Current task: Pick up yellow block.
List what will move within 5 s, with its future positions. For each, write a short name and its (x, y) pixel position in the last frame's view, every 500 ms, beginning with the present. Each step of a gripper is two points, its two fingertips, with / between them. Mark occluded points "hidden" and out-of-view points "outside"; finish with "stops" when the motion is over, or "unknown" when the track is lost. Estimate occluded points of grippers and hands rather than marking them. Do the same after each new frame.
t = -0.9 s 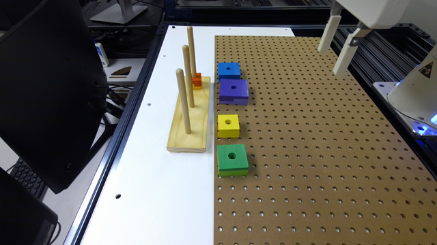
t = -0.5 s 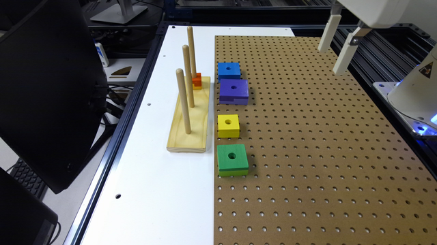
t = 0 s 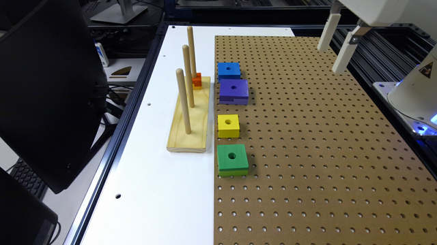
white robot gripper: (337, 72)/(321, 50) (325, 76)/(311, 53) (314, 79)/(300, 56) (303, 82)/(290, 59) (287, 88)/(277, 63) (273, 95)/(264, 68) (254, 94)/(248, 67) (240, 93)/(236, 67) (237, 98)/(234, 72) (236, 110)/(233, 83) (235, 121)/(233, 94)

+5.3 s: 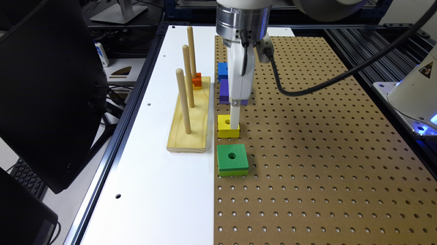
yellow block: (229, 126) (229, 126) (229, 126) (229, 126) (229, 126) (229, 126) (229, 126) (228, 126) (228, 123) (230, 110) (234, 92)
white robot gripper: (234, 128)/(232, 101) (233, 130)/(231, 103) (232, 133)/(231, 106) (231, 136)/(230, 108) (230, 140)/(229, 113) (229, 145)/(228, 118) (227, 144)/(227, 118) (227, 140)/(227, 121) (227, 137)/(227, 118) (229, 125)/(228, 106) (233, 107)/(231, 88)

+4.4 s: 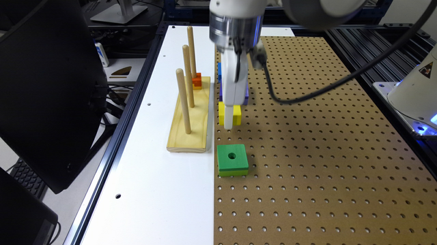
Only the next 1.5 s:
yellow block: (229, 114) (233, 95) (237, 77) (240, 63)
white robot gripper: (228, 129)/(227, 110) (232, 111)/(231, 92) (236, 93)/(234, 74) (239, 79)/(236, 59)

